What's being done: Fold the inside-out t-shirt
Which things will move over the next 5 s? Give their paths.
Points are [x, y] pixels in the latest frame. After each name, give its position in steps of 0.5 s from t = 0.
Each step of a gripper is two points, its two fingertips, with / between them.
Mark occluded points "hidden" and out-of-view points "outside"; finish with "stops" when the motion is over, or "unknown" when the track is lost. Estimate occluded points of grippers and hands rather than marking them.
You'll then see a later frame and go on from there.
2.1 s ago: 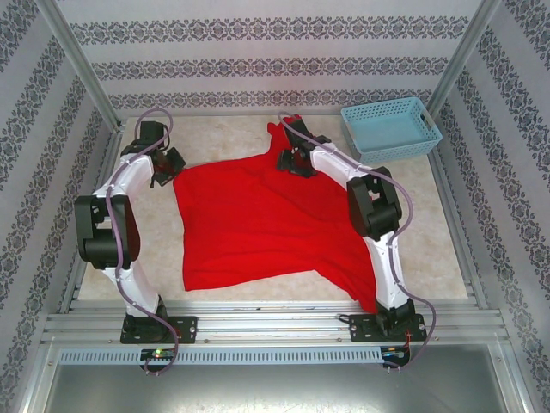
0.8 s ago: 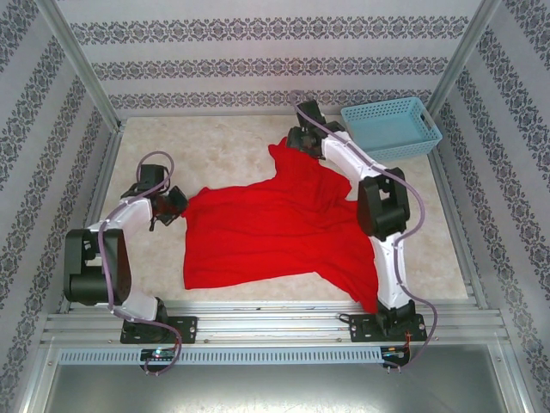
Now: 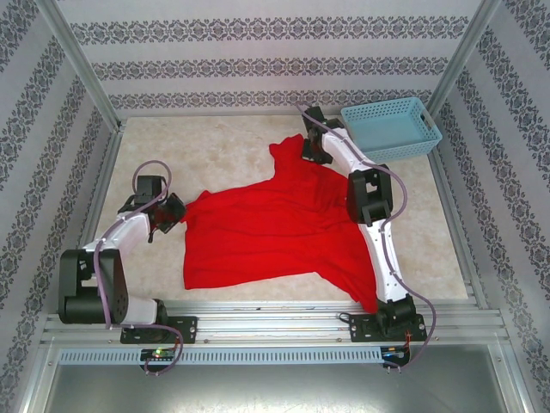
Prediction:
red t-shirt: [284, 228] [287, 236] [288, 238] [286, 239] [281, 242] [281, 242] [281, 243] [281, 243] [281, 243] [275, 221] [277, 219]
robot's left gripper: [182, 212]/[182, 212] [187, 240]/[189, 239] [180, 219]/[196, 210] [191, 218]/[206, 215] [177, 218]/[179, 218] [168, 215]/[169, 214] [168, 239]/[179, 230] [180, 245]/[186, 240] [178, 232]/[178, 232] [163, 162]/[163, 162] [170, 161]/[170, 161]
robot's right gripper: [316, 160]/[317, 160] [340, 181]/[340, 181] [339, 208]/[339, 208] [339, 204]/[339, 204] [345, 203]/[346, 203] [354, 198]/[354, 198] [351, 198]/[351, 198] [350, 199]/[351, 199] [350, 198]/[351, 199] [347, 141]/[348, 141] [333, 130]/[334, 130]

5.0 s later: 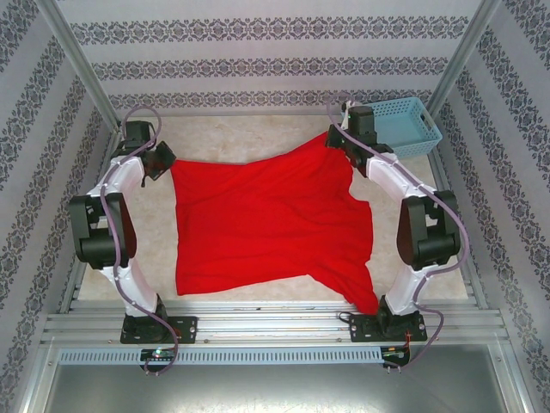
red t-shirt: [277, 219] [279, 240] [280, 241] [282, 242] [282, 243] [282, 243] [282, 239] [280, 218] [279, 208] stops
robot's left gripper: [170, 161]/[170, 161] [169, 213]/[169, 213] [174, 238]/[174, 238] [174, 234]/[174, 234] [175, 233]/[175, 233] [174, 229]/[175, 229] [171, 204]/[171, 204] [171, 162]/[171, 162] [177, 155]/[177, 155] [173, 155]/[173, 154] [171, 158]/[171, 158]
robot's right gripper: [333, 130]/[334, 130] [342, 207]/[343, 207] [363, 212]/[371, 219] [364, 209]/[371, 214] [363, 216]/[370, 222] [365, 218]/[366, 219] [370, 172]/[371, 173] [357, 97]/[358, 97] [341, 82]/[342, 82] [337, 80]/[337, 80] [334, 94]/[335, 94]

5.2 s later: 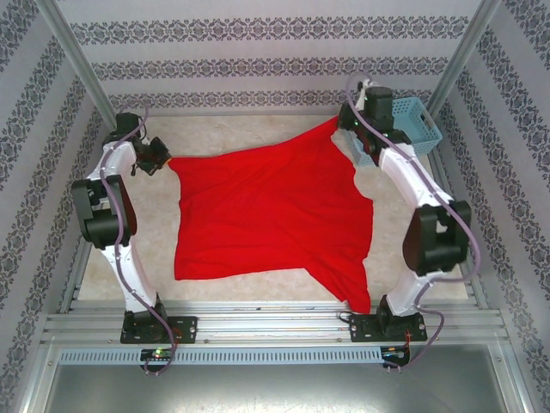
red t-shirt: [278, 209] [281, 224] [283, 226] [284, 227] [284, 227] [284, 227] [284, 226] [276, 224] stops
robot's left gripper: [168, 160]/[168, 160] [171, 187]/[171, 187] [175, 224]/[176, 224] [157, 206]/[167, 195] [177, 186]/[190, 178] [184, 192]/[197, 187] [184, 194]/[186, 193] [172, 178]/[172, 178] [157, 186]/[161, 179] [179, 166]/[196, 160] [180, 177]/[193, 175]
robot's right gripper: [344, 109]/[345, 109] [361, 166]/[361, 166] [363, 213]/[363, 214] [360, 202]/[373, 210] [320, 166]/[334, 172] [317, 173]/[330, 178] [323, 175]/[334, 181] [328, 178]/[337, 183] [333, 180]/[341, 185] [317, 169]/[329, 174] [312, 174]/[325, 179]

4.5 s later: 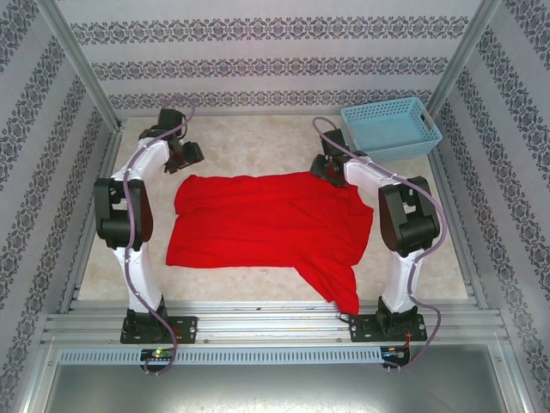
red t-shirt: [274, 225] [274, 225] [274, 225] [272, 224] [274, 224] [273, 224] [267, 223] [260, 222] [263, 215] [266, 209] [266, 207]
robot's left gripper: [179, 166]/[196, 159] [180, 177]/[193, 175] [185, 178]/[185, 178] [161, 174]/[161, 174] [160, 180]/[170, 170] [193, 194]/[203, 186] [172, 195]/[182, 184] [158, 202]/[174, 186] [157, 248]/[176, 233] [167, 233]/[183, 219] [156, 243]/[173, 228]
robot's right gripper: [318, 170]/[329, 175] [312, 174]/[325, 179] [317, 178]/[329, 184] [317, 179]/[329, 184] [321, 171]/[336, 176] [339, 178]/[351, 186] [333, 168]/[344, 175] [327, 166]/[342, 171] [317, 235]/[333, 237] [314, 210]/[327, 216] [320, 213]/[336, 218]

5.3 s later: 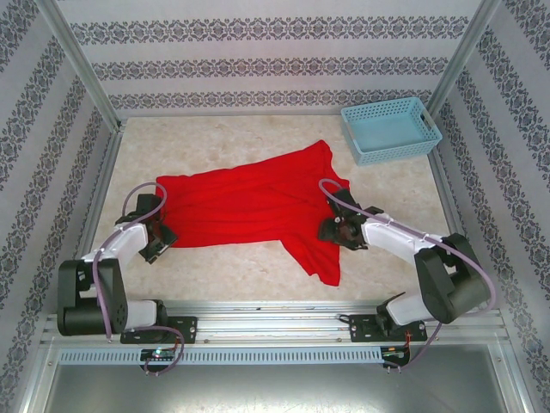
red t-shirt: [265, 207] [264, 209] [264, 209] [264, 208] [260, 204] [262, 192] [261, 190] [259, 188] [258, 186] [252, 185] [247, 184]
robot's left gripper: [155, 254]/[169, 242] [158, 251]/[163, 247] [160, 249]/[163, 247] [168, 244]/[170, 242] [166, 236]/[167, 235] [161, 205]/[161, 204] [162, 196]/[162, 196] [154, 200]/[161, 192] [174, 190]/[186, 180] [169, 196]/[180, 185] [145, 195]/[159, 178]
robot's right gripper: [324, 234]/[341, 238] [324, 257]/[343, 261] [328, 279]/[343, 282] [340, 277]/[341, 277] [355, 234]/[355, 234] [336, 167]/[337, 167] [322, 145]/[323, 145] [313, 143]/[325, 146] [291, 165]/[307, 167] [294, 175]/[308, 179] [306, 170]/[320, 175]

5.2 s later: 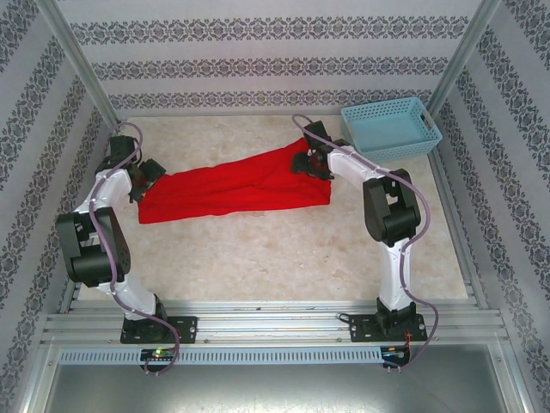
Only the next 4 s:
red t-shirt: [245, 183] [245, 182] [243, 183] [257, 191] [271, 199] [282, 202] [288, 197] [266, 202] [255, 204]
robot's left gripper: [144, 191]/[159, 175] [153, 205]/[168, 189] [153, 205]/[168, 189] [156, 212]/[171, 196] [165, 215]/[182, 199] [186, 212]/[204, 202] [210, 228]/[223, 222] [212, 230]/[221, 225] [212, 231]/[220, 226]
robot's right gripper: [297, 169]/[316, 173] [296, 168]/[322, 172] [294, 174]/[310, 176] [309, 189]/[309, 189] [338, 182]/[338, 182] [346, 175]/[347, 175] [323, 153]/[324, 153] [272, 172]/[272, 172] [245, 178]/[245, 178]

